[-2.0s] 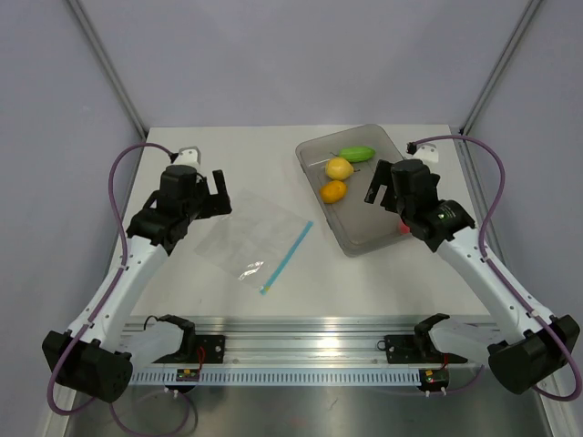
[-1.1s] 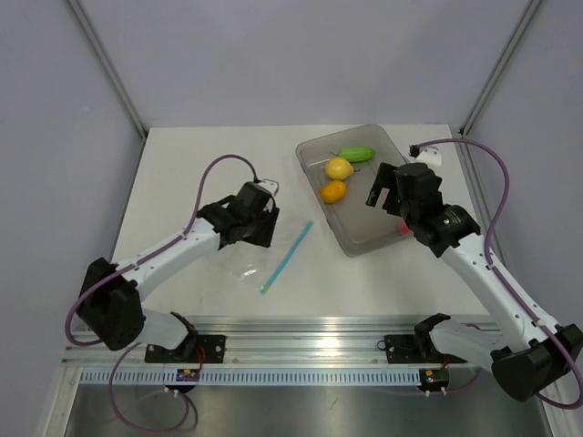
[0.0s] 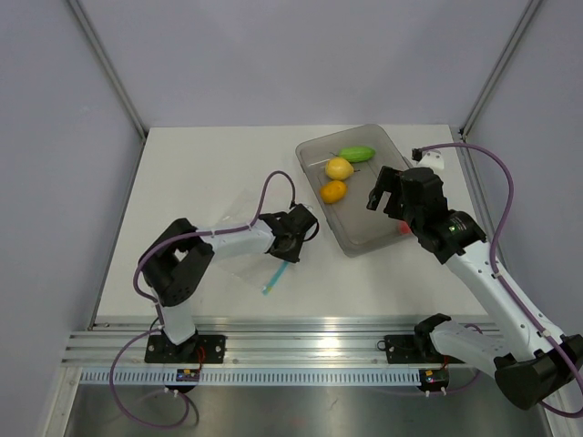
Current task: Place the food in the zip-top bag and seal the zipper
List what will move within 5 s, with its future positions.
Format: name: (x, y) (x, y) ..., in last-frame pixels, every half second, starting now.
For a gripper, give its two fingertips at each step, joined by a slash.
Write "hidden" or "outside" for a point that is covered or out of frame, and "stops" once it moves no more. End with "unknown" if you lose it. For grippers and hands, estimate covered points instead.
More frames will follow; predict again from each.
clear zip-top bag with blue zipper: (258, 240) (255, 242) (255, 238) (258, 237) (258, 235) (258, 234) (258, 234) (266, 232) (271, 232) (267, 230) (264, 217)
robot's left gripper: (287, 256)/(292, 258) (287, 253)/(287, 253) (284, 236)/(284, 236) (283, 230)/(283, 230) (282, 227)/(282, 227) (280, 226)/(280, 226) (281, 227)/(281, 227) (277, 226)/(277, 226) (275, 228)/(281, 227) (271, 223)/(271, 223) (264, 204)/(264, 204)
robot's right gripper: (372, 194)/(405, 202) (370, 195)/(402, 202) (331, 209)/(360, 213) (291, 224)/(317, 227) (288, 229)/(312, 231) (286, 225)/(311, 228) (284, 228)/(308, 230) (294, 226)/(294, 226) (287, 224)/(287, 224) (297, 225)/(297, 225) (293, 204)/(298, 204)

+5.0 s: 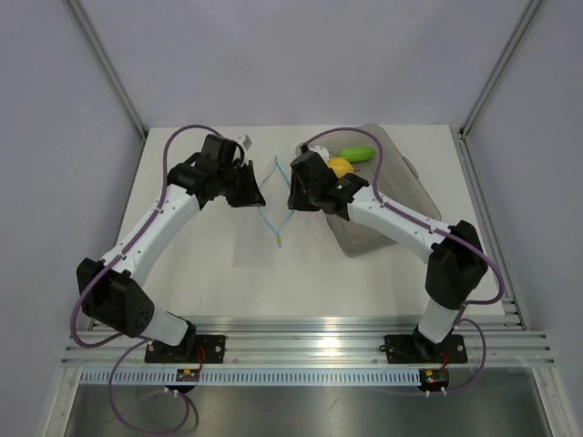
clear zip-top bag with blue zipper: (264, 216) (260, 215) (257, 216) (258, 210) (263, 183) (266, 190) (255, 189) (263, 212) (265, 216) (261, 215) (268, 210)
robot's left gripper: (264, 203)/(264, 203) (266, 208)/(266, 208) (266, 207)/(266, 207) (266, 208)/(266, 208) (248, 150)/(248, 150) (245, 199)/(245, 199) (236, 162)/(236, 162) (246, 207)/(246, 207) (266, 207)/(266, 207) (268, 206)/(268, 206) (278, 200)/(278, 200)
robot's right gripper: (290, 202)/(299, 203) (281, 197)/(298, 198) (283, 189)/(304, 191) (268, 207)/(284, 207) (278, 152)/(278, 152) (296, 187)/(296, 187) (279, 185)/(279, 185) (293, 204)/(293, 205) (286, 196)/(300, 199) (316, 173)/(342, 183) (328, 183)/(350, 199)

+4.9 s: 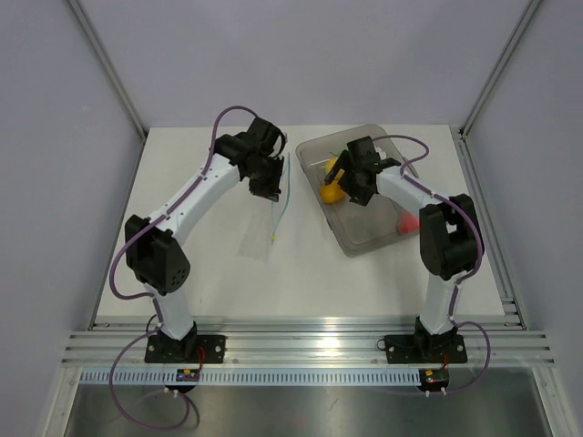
clear zip-top bag with blue zipper: (268, 210) (270, 210) (272, 210) (276, 211) (279, 212) (281, 213) (283, 213) (288, 212) (288, 212) (291, 215) (300, 218)
orange mango-like fruit: (332, 191) (334, 193) (335, 195) (318, 194) (305, 194) (308, 196) (311, 196) (313, 191) (312, 193) (316, 198) (330, 202)
robot's left gripper: (277, 199)/(277, 199) (280, 200)/(280, 200) (281, 201)/(281, 201) (289, 203)/(289, 203) (290, 202)/(290, 202) (291, 202)/(291, 202) (297, 199)/(297, 199) (302, 199)/(302, 199) (298, 199)/(298, 199) (307, 203)/(307, 203) (321, 197)/(321, 197)
robot's right gripper: (328, 184)/(351, 199) (326, 186)/(342, 199) (332, 189)/(347, 200) (331, 173)/(348, 182) (298, 193)/(316, 198) (298, 199)/(318, 202) (309, 195)/(330, 198) (323, 190)/(345, 193) (303, 188)/(323, 192) (313, 198)/(333, 201) (325, 197)/(346, 200)

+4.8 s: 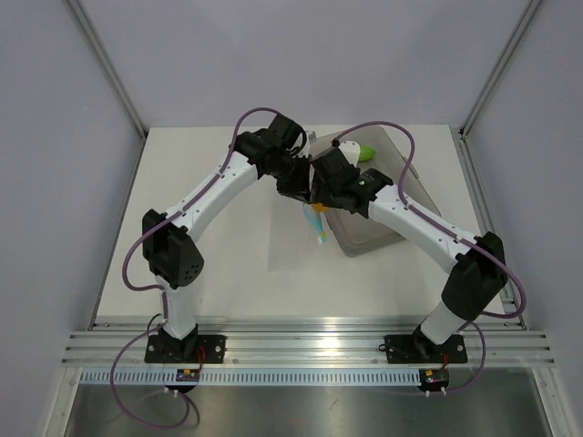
clear zip-top bag with blue zipper: (295, 218) (305, 217) (303, 218) (305, 218) (307, 217) (307, 216) stops
orange mango-like fruit: (322, 199) (340, 202) (342, 191) (339, 195) (335, 199) (334, 200) (335, 194) (343, 196) (354, 217) (343, 206) (343, 207)
robot's left gripper: (311, 201)/(311, 201) (329, 202)/(329, 202) (321, 208)/(321, 208) (313, 204)/(313, 204) (315, 199)/(315, 199) (316, 195)/(316, 195) (311, 199)/(311, 199) stops
robot's right gripper: (316, 196)/(337, 199) (341, 204)/(362, 207) (337, 188)/(358, 193) (318, 187)/(337, 193) (317, 199)/(337, 203) (330, 200)/(352, 202) (328, 190)/(349, 193) (344, 182)/(365, 188) (346, 211)/(370, 216) (329, 179)/(355, 185) (323, 196)/(324, 196)

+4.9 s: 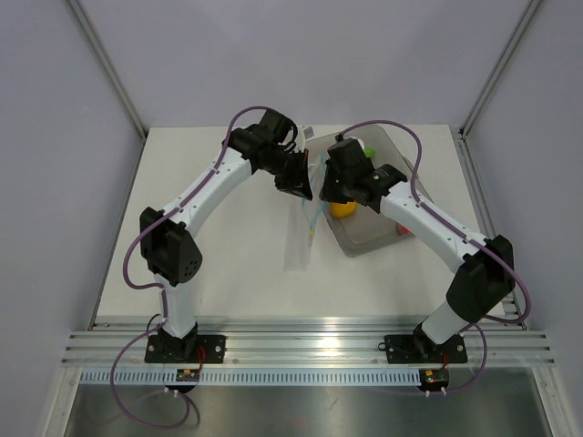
clear zip-top bag with blue zipper: (305, 213) (294, 204) (291, 214) stops
orange mango-like fruit: (343, 207) (343, 207) (343, 207) (343, 207) (343, 207) (343, 207) (343, 207) (344, 198) (344, 175) (314, 188) (313, 199)
robot's left gripper: (312, 197)/(312, 197) (293, 181)/(293, 181) (290, 197)/(290, 197) (300, 203)/(300, 203) (300, 205)/(300, 205) (299, 205)/(299, 205) (299, 205)/(299, 205) (299, 205)/(299, 205) (305, 204)/(305, 204) (301, 204)/(301, 204) (299, 202)/(299, 202)
robot's right gripper: (321, 195)/(325, 196) (331, 193)/(331, 193) (327, 207)/(328, 207) (320, 199)/(326, 200) (313, 193)/(333, 197) (327, 183)/(353, 192) (334, 199)/(358, 212) (336, 200)/(355, 211) (335, 169)/(356, 179) (300, 183)/(319, 193) (302, 195)/(323, 204)

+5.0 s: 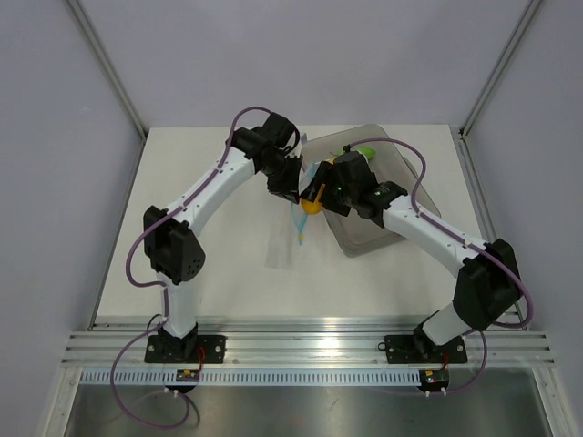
clear zip-top bag with blue zipper: (291, 217) (293, 219) (302, 217) (306, 216) (305, 216) (302, 219) (288, 188) (287, 195) (293, 204) (294, 208) (293, 209)
orange mango-like fruit: (313, 200) (322, 207) (345, 204) (360, 215) (361, 223) stops
robot's left gripper: (299, 202)/(299, 202) (311, 202)/(311, 202) (313, 201)/(313, 201) (313, 201)/(313, 201) (313, 201)/(313, 201) (311, 204)/(311, 204) (278, 179)/(278, 179) (261, 179)/(261, 179) (275, 199)/(279, 199) (279, 201)/(279, 201) (277, 204)/(297, 202)
robot's right gripper: (303, 196)/(324, 205) (312, 206)/(335, 211) (330, 195)/(353, 203) (349, 213)/(372, 220) (345, 183)/(371, 193) (312, 201)/(332, 206) (311, 190)/(311, 190) (310, 175)/(310, 175) (313, 193)/(313, 193) (314, 199)/(314, 199) (313, 199)/(313, 199)

